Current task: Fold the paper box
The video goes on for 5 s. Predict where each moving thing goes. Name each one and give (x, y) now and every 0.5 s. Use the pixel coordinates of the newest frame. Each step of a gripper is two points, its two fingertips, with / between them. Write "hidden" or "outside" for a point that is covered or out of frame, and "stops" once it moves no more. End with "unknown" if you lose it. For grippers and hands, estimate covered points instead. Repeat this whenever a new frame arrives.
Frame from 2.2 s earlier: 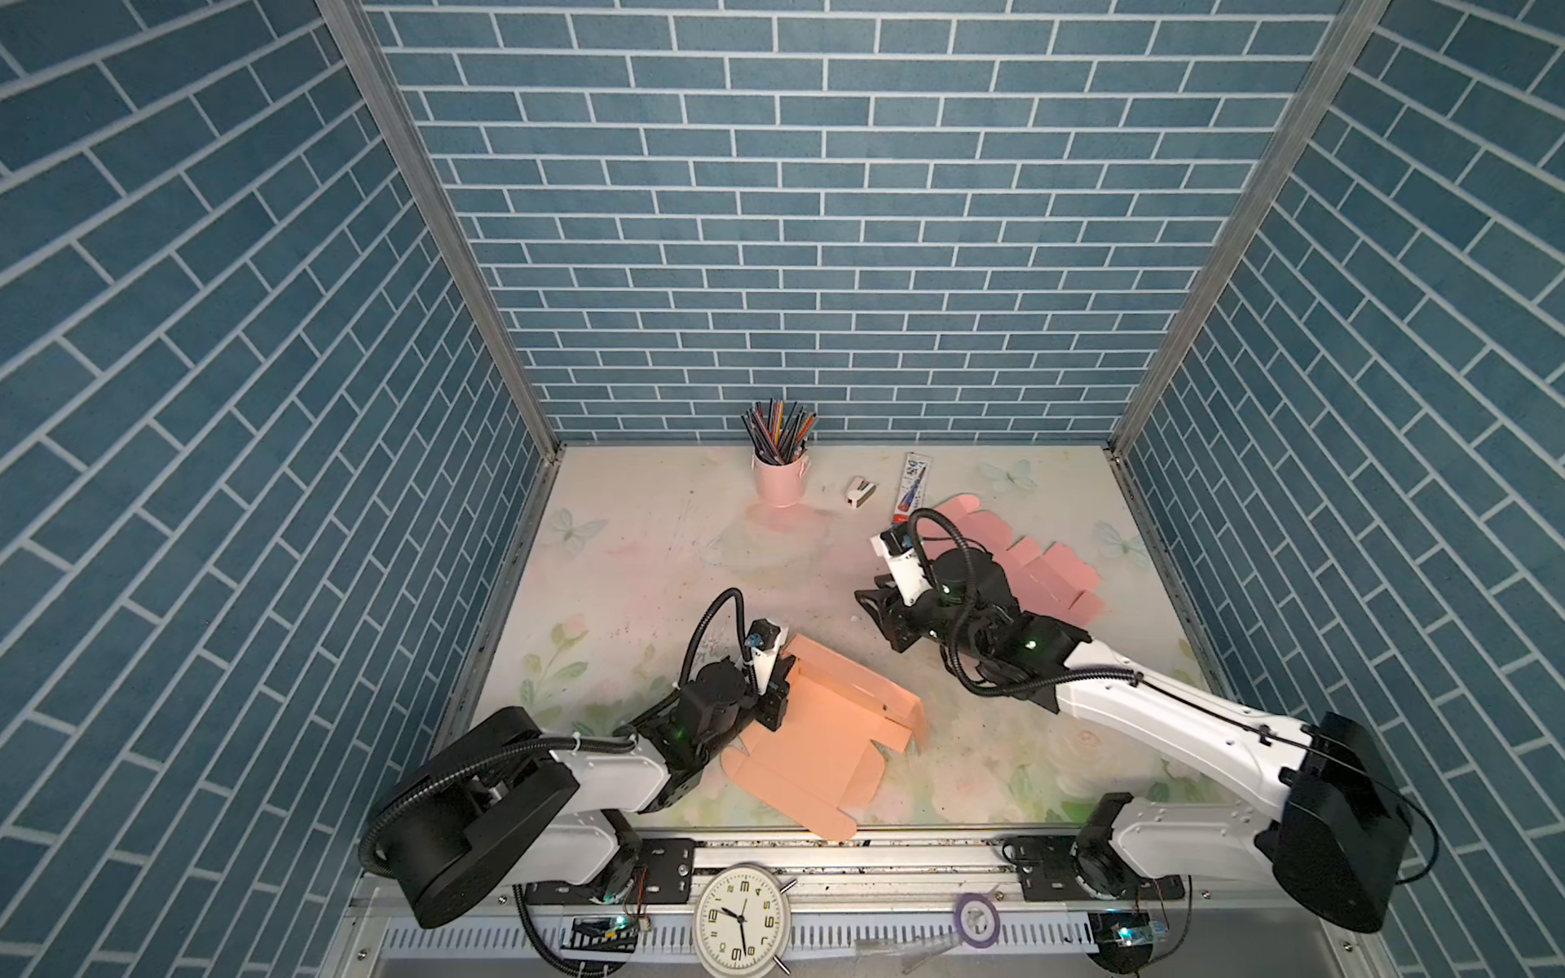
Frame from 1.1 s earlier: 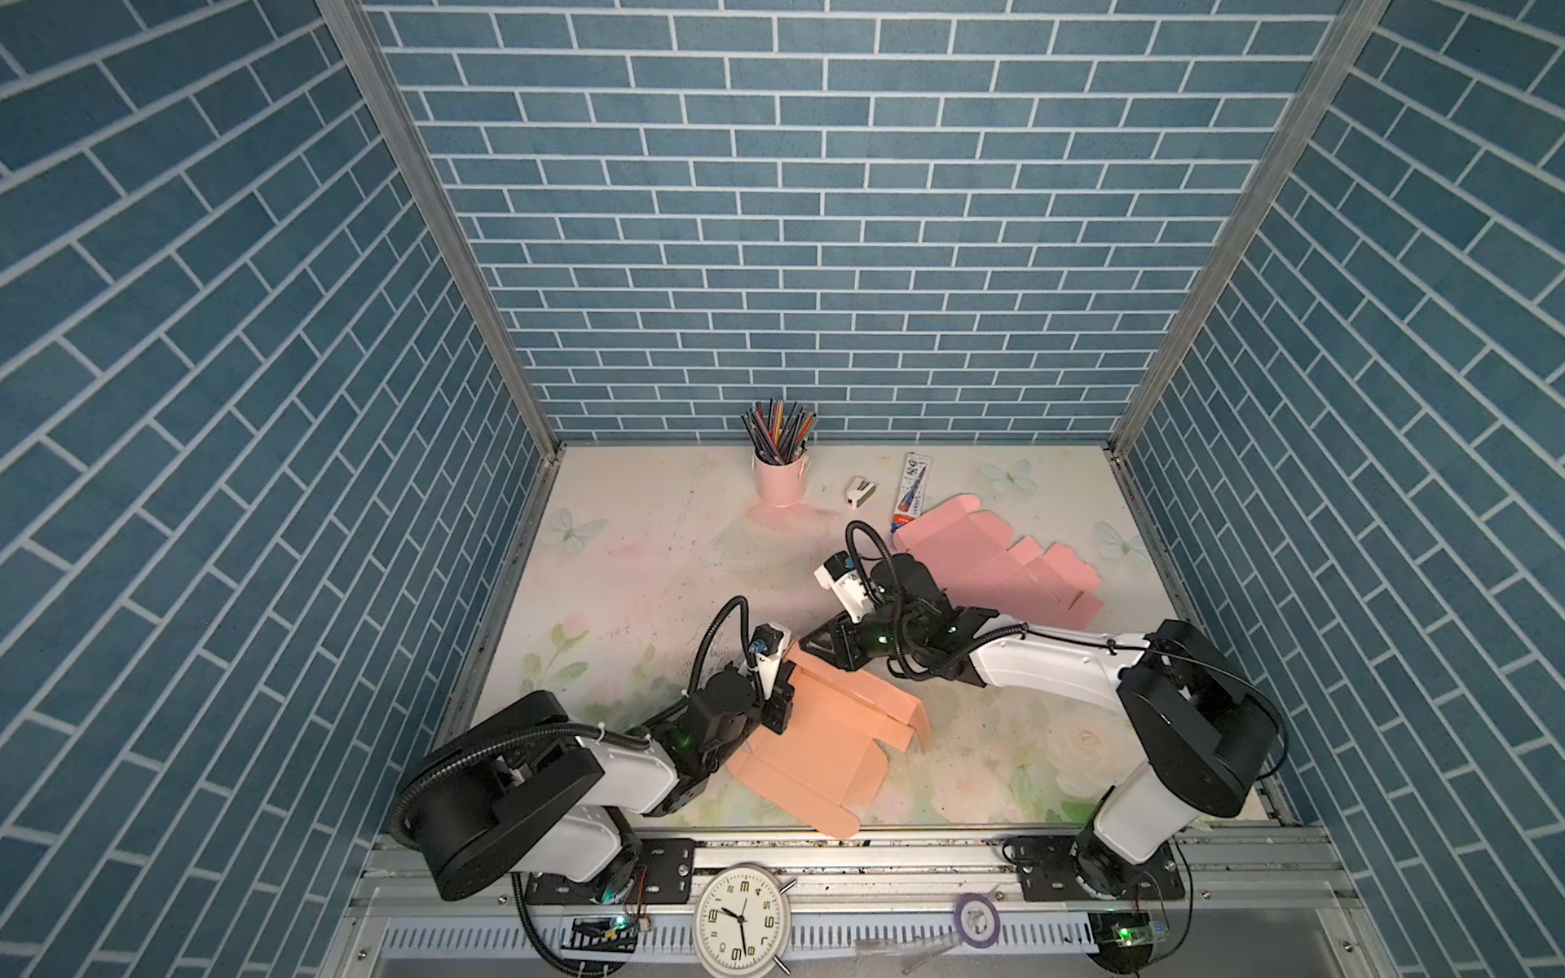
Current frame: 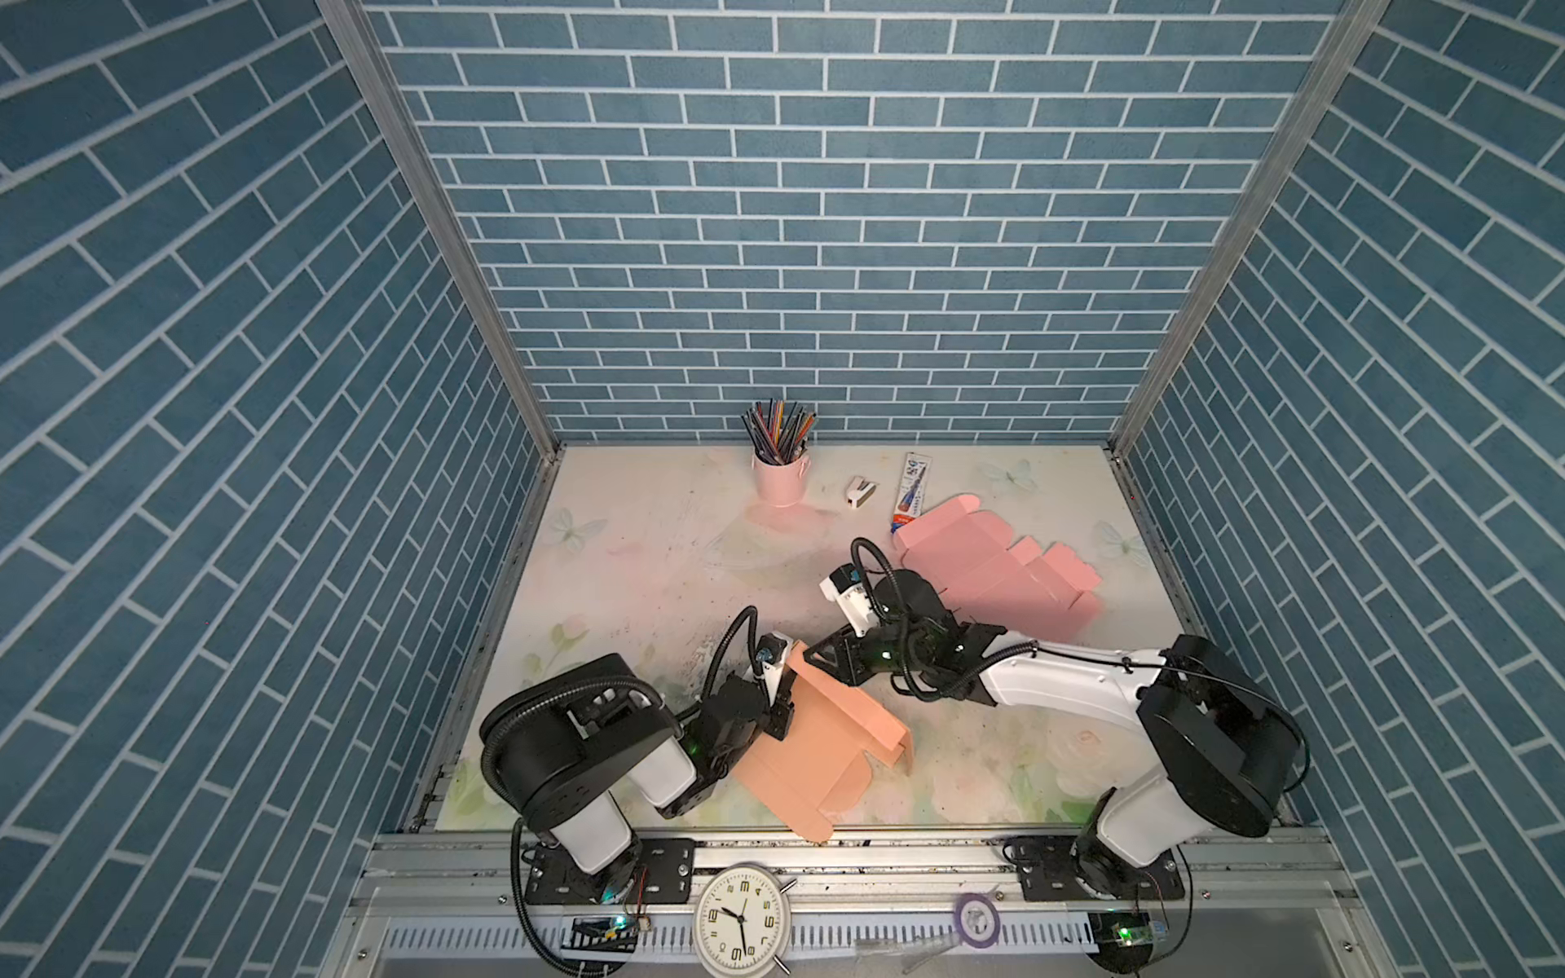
orange paper box: (817, 738) (819, 736) (820, 736) (820, 727) (814, 705) (805, 706) (805, 704) (806, 698) (795, 679) stops
robot's left gripper: (784, 665)/(795, 671) (792, 668)/(797, 670) (796, 659)/(800, 662) (790, 656)/(792, 657) (765, 641)/(768, 642) (754, 647)/(757, 647) (754, 645)/(757, 646) (757, 644)/(760, 644) (730, 631)/(732, 631) (733, 620)/(735, 619) (740, 622)/(742, 622)
robot's right gripper: (805, 657)/(815, 653) (808, 659)/(817, 655) (810, 661)/(819, 657) (841, 649)/(857, 642) (894, 620)/(895, 619) (874, 626)/(875, 625) (857, 637)/(858, 636) (842, 633)/(843, 632) (865, 639)/(876, 627) (876, 646)/(893, 626) (855, 627)/(868, 608)

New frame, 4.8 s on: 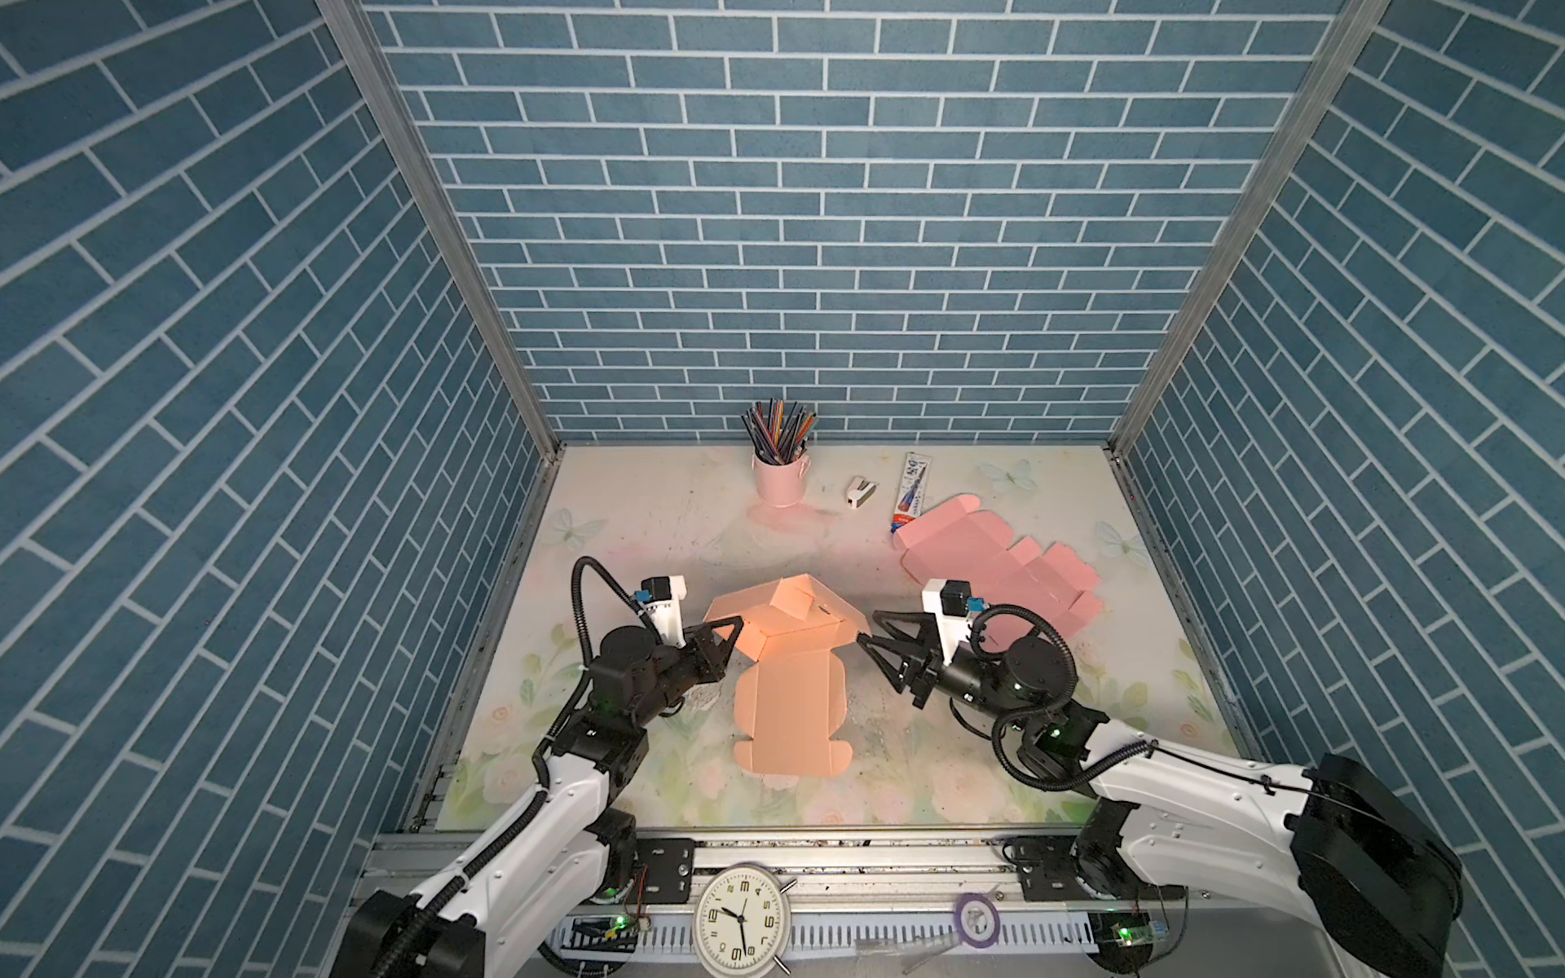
robot's left gripper: (739, 621)/(741, 621) (741, 626)/(743, 626) (740, 627)/(742, 627) (737, 639)/(739, 638) (735, 638)/(737, 638) (739, 642)/(741, 641) (741, 646)/(744, 646) (737, 646)/(739, 646) stops
robot's right gripper: (861, 634)/(875, 615) (842, 620)/(853, 603) (827, 616)/(838, 603) (829, 633)/(843, 616) (880, 620)/(897, 599) (860, 636)/(872, 619) (831, 643)/(840, 626) (811, 637)/(823, 621) (803, 643)/(817, 627) (801, 640)/(815, 626) (794, 628)/(813, 612)

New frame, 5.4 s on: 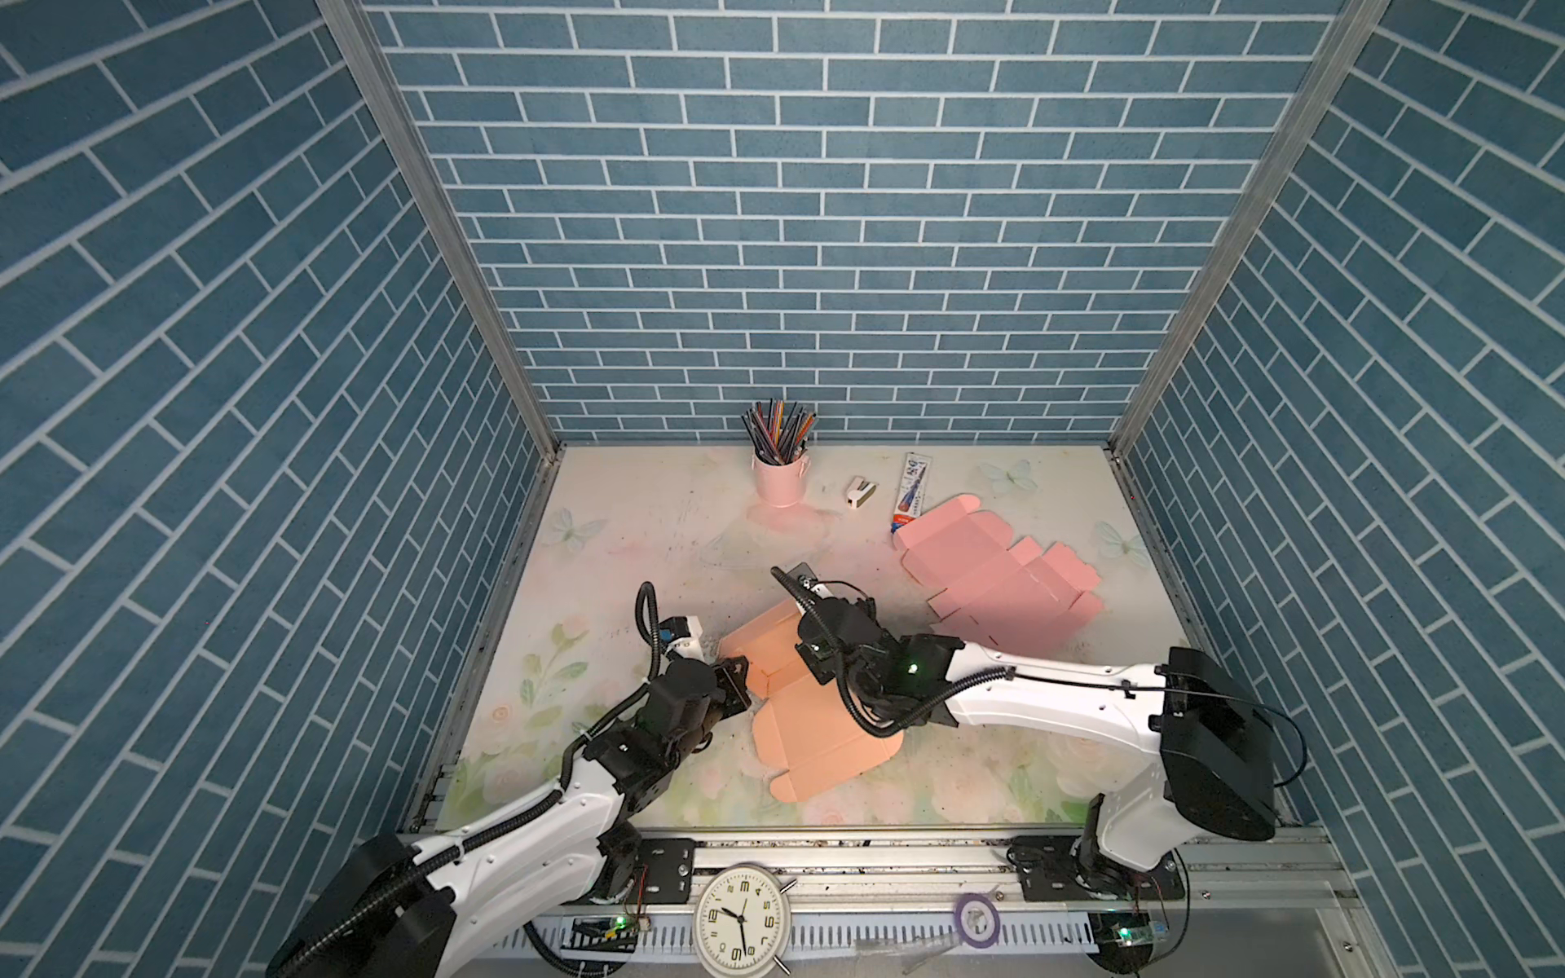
orange paper box: (805, 699) (809, 706) (814, 709) (813, 705) (813, 700) (812, 700) (815, 715) (817, 725) stops
robot's left gripper: (743, 663)/(745, 662) (747, 667)/(749, 666) (753, 662)/(755, 661) (755, 661)/(757, 660) (755, 660)/(757, 659) (755, 642)/(758, 642) (797, 639)/(799, 641) (804, 646)/(806, 647) (799, 654)/(806, 659) (796, 653)/(802, 657) (788, 661)/(798, 667)
robot's right gripper: (808, 617)/(825, 604) (820, 614)/(834, 603) (831, 609)/(835, 606) (833, 606)/(835, 604) (825, 619)/(843, 605) (833, 631)/(873, 603) (836, 616)/(867, 596) (820, 646)/(848, 628) (826, 652)/(847, 639) stops

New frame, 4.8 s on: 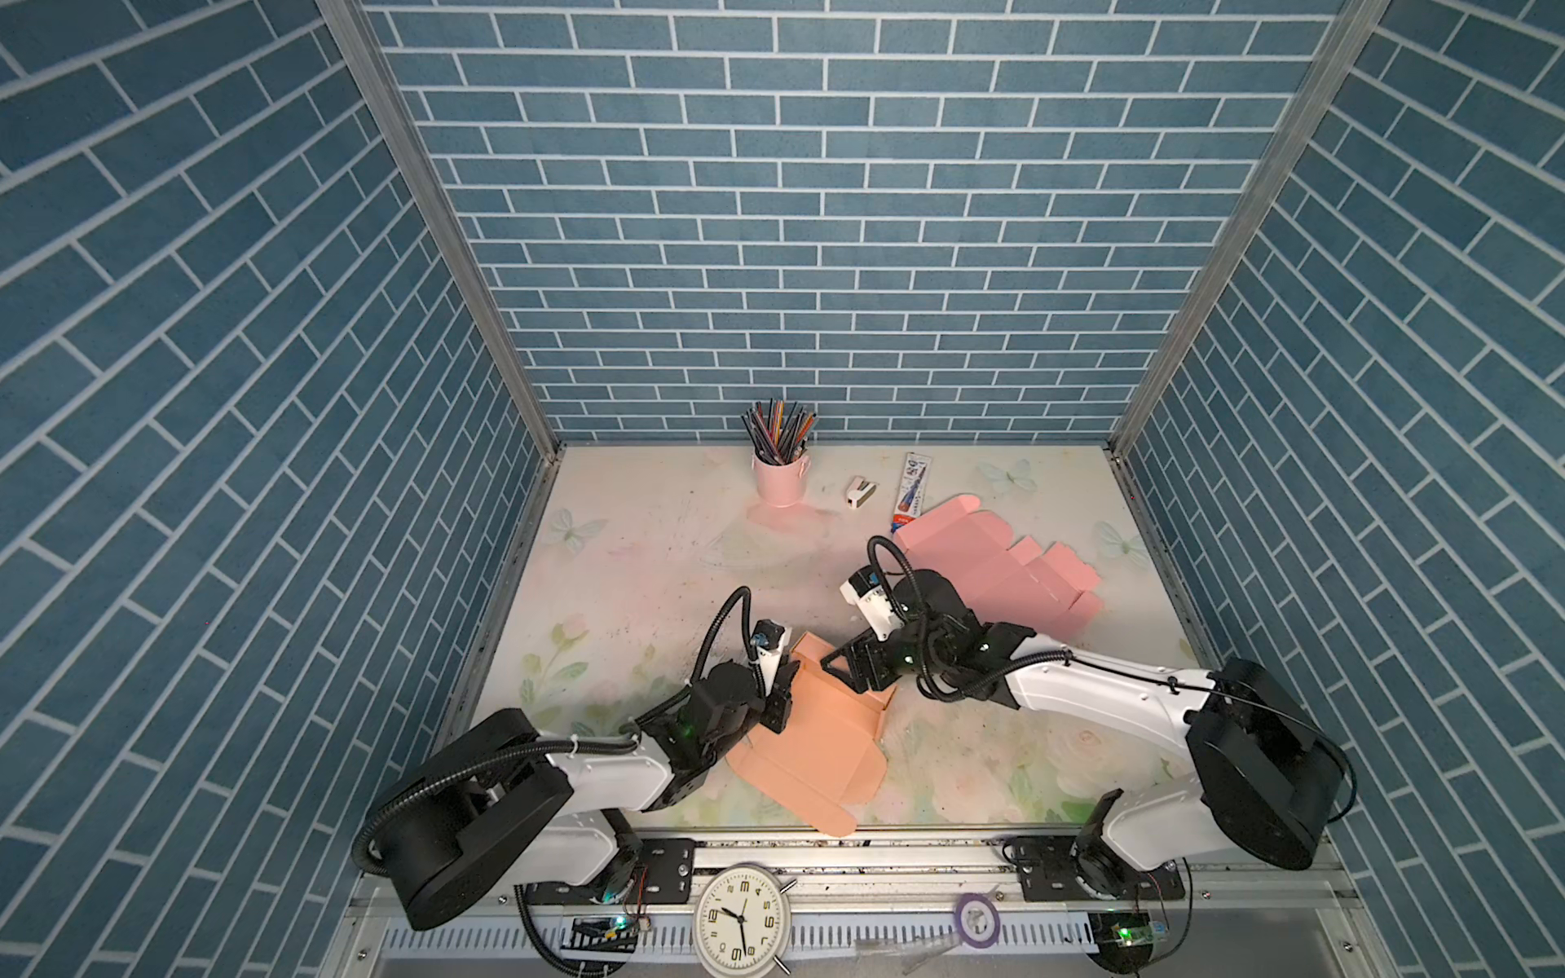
orange paper box: (814, 731) (816, 730) (817, 729) (820, 717) (824, 702) (824, 694) (827, 694) (831, 689) (828, 673) (826, 675) (825, 687)
robot's left gripper: (789, 659)/(798, 664) (782, 669)/(793, 674) (778, 674)/(793, 679) (765, 680)/(790, 687) (745, 688)/(788, 694) (733, 705)/(774, 702) (768, 709)/(784, 707) (777, 697)/(779, 697) (785, 664)/(787, 664) (800, 666)/(802, 667) (795, 671)/(797, 673)
robot's right gripper: (824, 663)/(853, 645) (819, 666)/(849, 644) (828, 667)/(850, 651) (844, 650)/(867, 636) (869, 650)/(893, 639) (881, 659)/(905, 649) (882, 660)/(905, 650) (896, 648)/(925, 634) (902, 632)/(929, 607) (858, 611)/(874, 573) (841, 623)/(846, 589)

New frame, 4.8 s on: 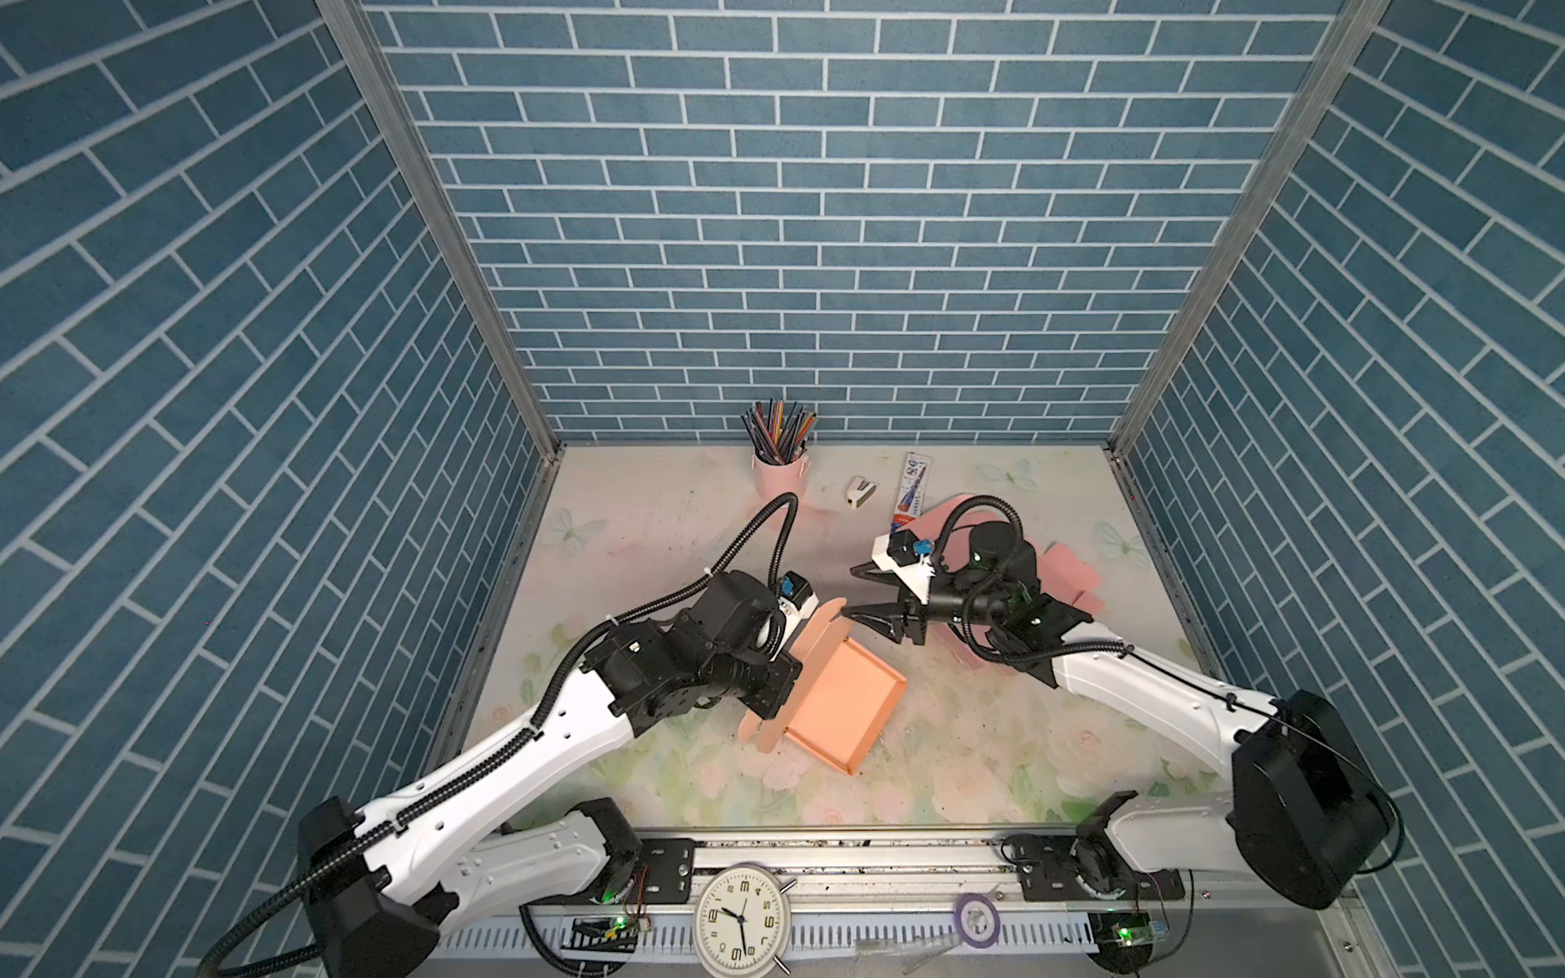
orange paper box: (826, 687) (823, 687) (819, 687) (819, 685) (824, 680) (828, 673) (833, 667) (836, 660) (831, 645) (829, 645) (827, 624)
robot's left gripper: (796, 671)/(798, 673) (795, 669)/(796, 671) (790, 665)/(792, 666) (750, 635)/(794, 654) (748, 650)/(790, 660) (761, 658)/(784, 663) (768, 661)/(773, 662) (775, 653)/(775, 653) (775, 636)/(775, 636) (772, 635)/(772, 635) (774, 611)/(774, 611)
robot's right gripper: (843, 610)/(852, 574) (835, 636)/(838, 609) (833, 629)/(833, 624) (847, 626)/(848, 625) (864, 631)/(865, 629) (875, 625)/(876, 624) (878, 623)/(878, 622) (880, 612)/(881, 611) (874, 598)/(881, 592) (874, 595)/(876, 594) (866, 587)/(872, 583)

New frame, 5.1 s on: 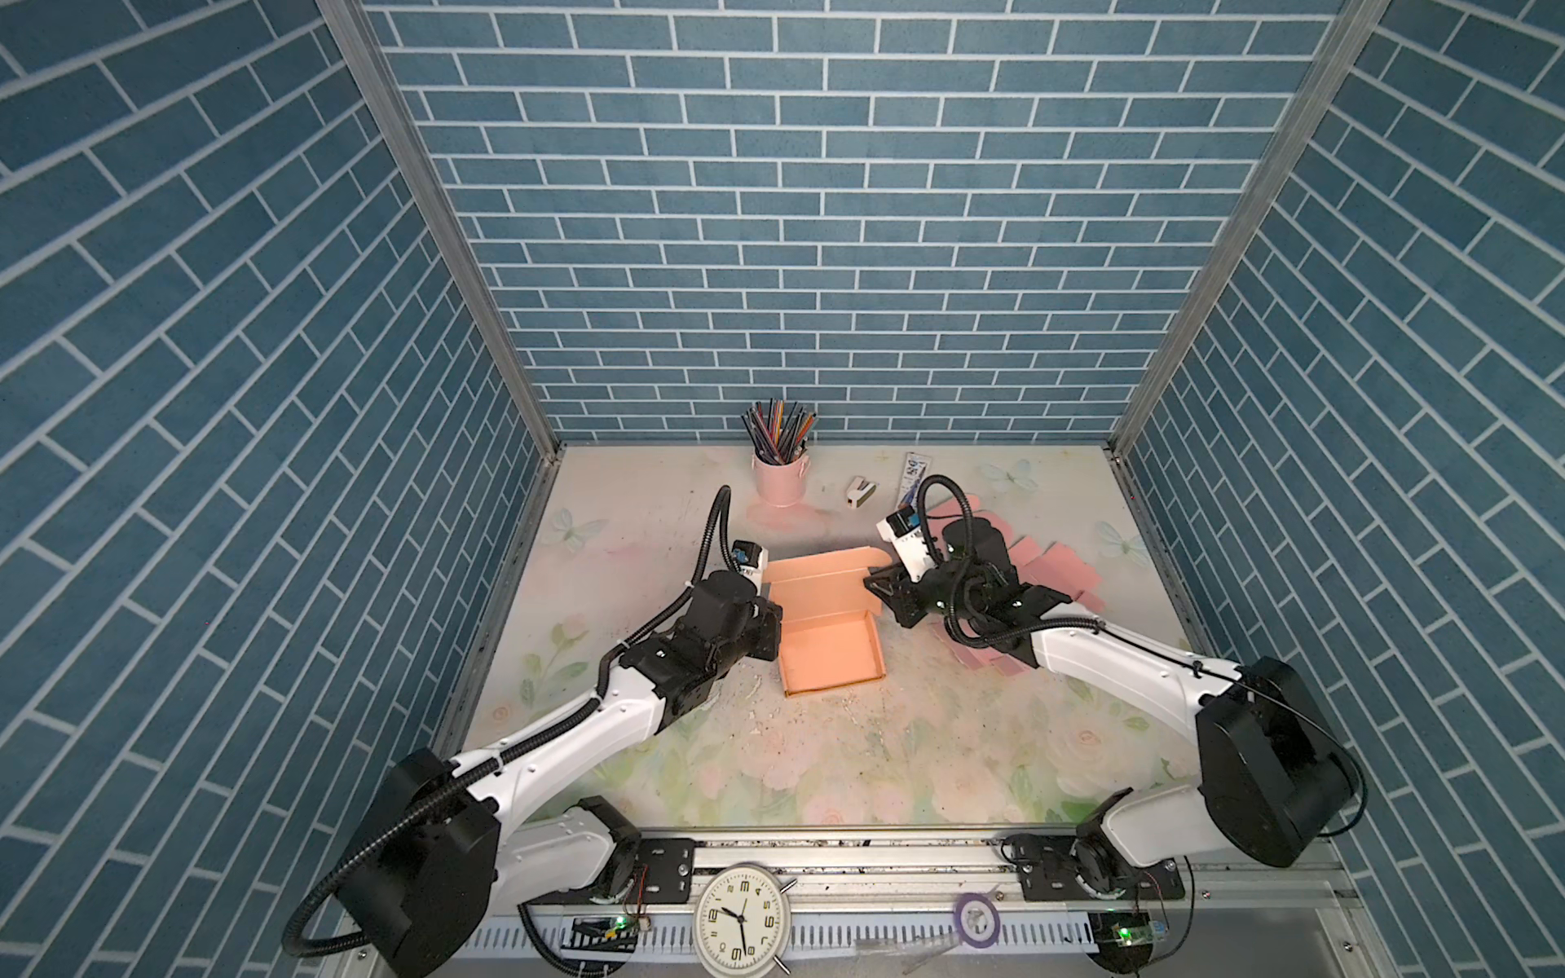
orange paper box: (826, 621) (827, 615) (831, 614) (828, 630) (825, 639) (826, 650) (835, 653) stops
robot's left gripper: (774, 607)/(774, 607) (775, 603)/(775, 603) (779, 606)/(779, 606) (775, 611)/(775, 611) (774, 627)/(774, 627) (775, 637)/(776, 637) (781, 641)/(781, 641) (786, 648)/(793, 650) (777, 654)/(811, 667) (781, 606)/(822, 617) (764, 600)/(801, 602)
robot's right gripper: (864, 583)/(870, 579) (860, 583)/(866, 579) (861, 588)/(868, 584) (860, 608)/(866, 603) (859, 620)/(866, 616) (863, 633)/(870, 628) (869, 640)/(884, 629) (889, 637)/(912, 622) (893, 609)/(918, 594) (875, 560)/(898, 548) (865, 585)/(886, 574)

